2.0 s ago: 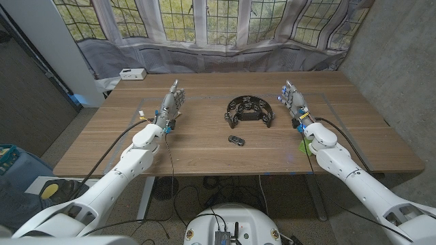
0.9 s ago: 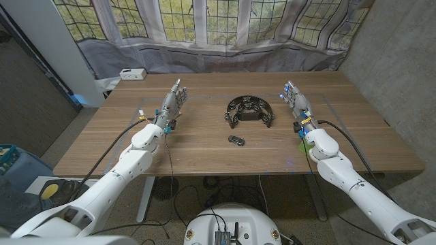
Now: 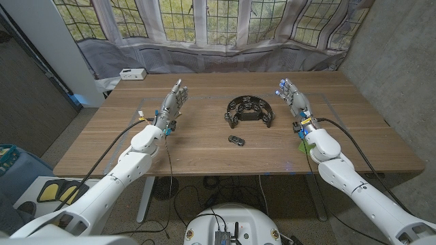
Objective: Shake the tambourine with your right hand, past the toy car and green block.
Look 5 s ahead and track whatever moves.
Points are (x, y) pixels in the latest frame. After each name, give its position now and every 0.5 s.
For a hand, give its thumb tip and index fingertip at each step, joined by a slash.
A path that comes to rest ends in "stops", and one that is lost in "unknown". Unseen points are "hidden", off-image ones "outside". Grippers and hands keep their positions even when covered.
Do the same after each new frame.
right robot hand: (287, 80)/(282, 82) (284, 78)/(279, 78) (282, 78)/(277, 76) (278, 77)/(274, 75) (273, 78)/(270, 75) (265, 81)/(265, 74) (256, 82)/(261, 73) (249, 84)/(255, 72) (244, 88)/(250, 73) (240, 91)/(248, 73) (236, 95)/(244, 76)

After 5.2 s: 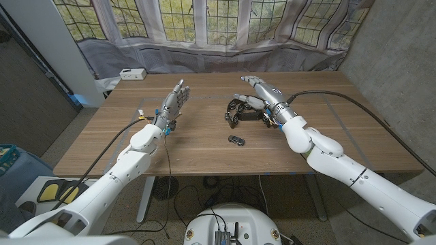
right robot hand: (234, 96)/(242, 78) (231, 98)/(238, 80) (231, 101)/(235, 83) (232, 105)/(234, 88) (231, 110)/(234, 91) (231, 114)/(235, 95) (231, 116)/(236, 99) (233, 118)/(237, 104) (235, 120)/(239, 107) (239, 120)/(240, 108) (245, 120)/(242, 110)

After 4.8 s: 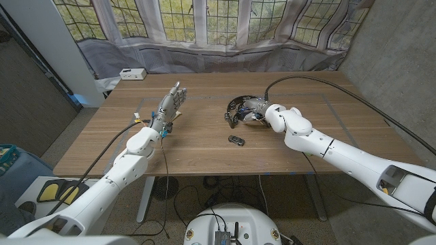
black half-moon tambourine: (249, 110) (249, 110) (249, 110) (250, 109) (251, 109) (252, 108) (252, 104) (252, 101) (253, 96) (255, 93) (255, 91)
left robot hand: (178, 82)/(185, 88) (178, 83)/(185, 89) (179, 83)/(185, 89) (179, 83)/(185, 89) (178, 84)/(185, 91) (179, 84)/(186, 91) (180, 84)/(187, 91) (183, 84)/(189, 90) (187, 82)/(193, 88) (189, 80)/(196, 86) (186, 78)/(193, 84)
right robot hand: (244, 120)/(241, 110) (246, 120)/(243, 111) (248, 120)/(244, 111) (249, 119)/(245, 111) (250, 119)/(245, 111) (250, 118)/(245, 109) (250, 115)/(244, 106) (250, 112)/(245, 103) (249, 109)/(245, 98) (249, 106)/(245, 95) (249, 105)/(245, 93)

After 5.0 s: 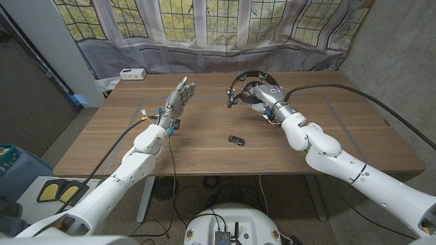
black half-moon tambourine: (255, 91) (255, 86) (259, 79) (274, 73) (302, 71) (317, 73) (333, 76) (344, 77) (331, 74) (302, 77) (274, 81)
left robot hand: (186, 78)/(193, 84) (185, 77)/(193, 84) (186, 76)/(194, 82) (190, 76)/(198, 82) (194, 76)/(202, 83) (196, 77)/(203, 84) (198, 78)/(205, 85) stops
right robot hand: (249, 105)/(245, 93) (248, 100)/(245, 87) (252, 94)/(251, 81) (267, 84)/(270, 72) (292, 76)/(301, 66) (313, 75)/(317, 69) (333, 75)/(332, 72) (347, 73)/(343, 73) (332, 70)/(329, 68) (302, 77)/(301, 71) (271, 84)/(272, 73)

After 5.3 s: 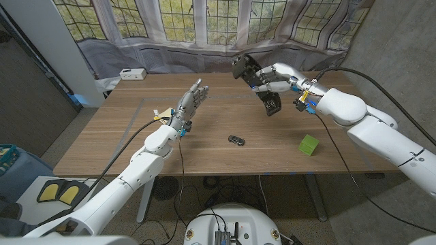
black half-moon tambourine: (257, 83) (263, 80) (269, 78) (275, 75) (303, 67) (334, 72) (334, 81) (320, 74) (307, 68) (285, 72) (271, 80)
right robot hand: (252, 88)/(255, 74) (258, 86)/(263, 72) (263, 83)/(271, 70) (269, 80)/(279, 67) (298, 69)/(310, 64) (334, 70)/(332, 67) (337, 78)/(334, 76) (320, 74)/(323, 70) (303, 70)/(313, 65) (279, 77)/(289, 65) (265, 90)/(270, 75)

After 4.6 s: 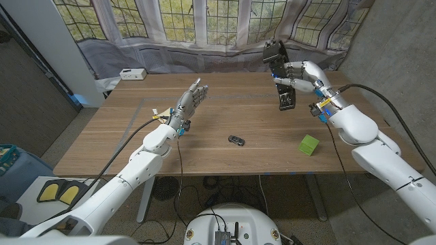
black half-moon tambourine: (280, 73) (269, 82) (268, 87) (268, 91) (266, 96) (265, 101) (265, 107) (264, 113) (264, 118) (265, 124) (264, 127)
right robot hand: (274, 80)/(283, 65) (263, 93)/(266, 78) (263, 98)/(264, 83) (263, 102)/(263, 88) (261, 107)/(262, 92) (260, 112)/(261, 97) (260, 117)/(260, 102) (260, 122)/(260, 107) (260, 127)/(260, 112) (260, 134)/(260, 119) (262, 139)/(259, 124)

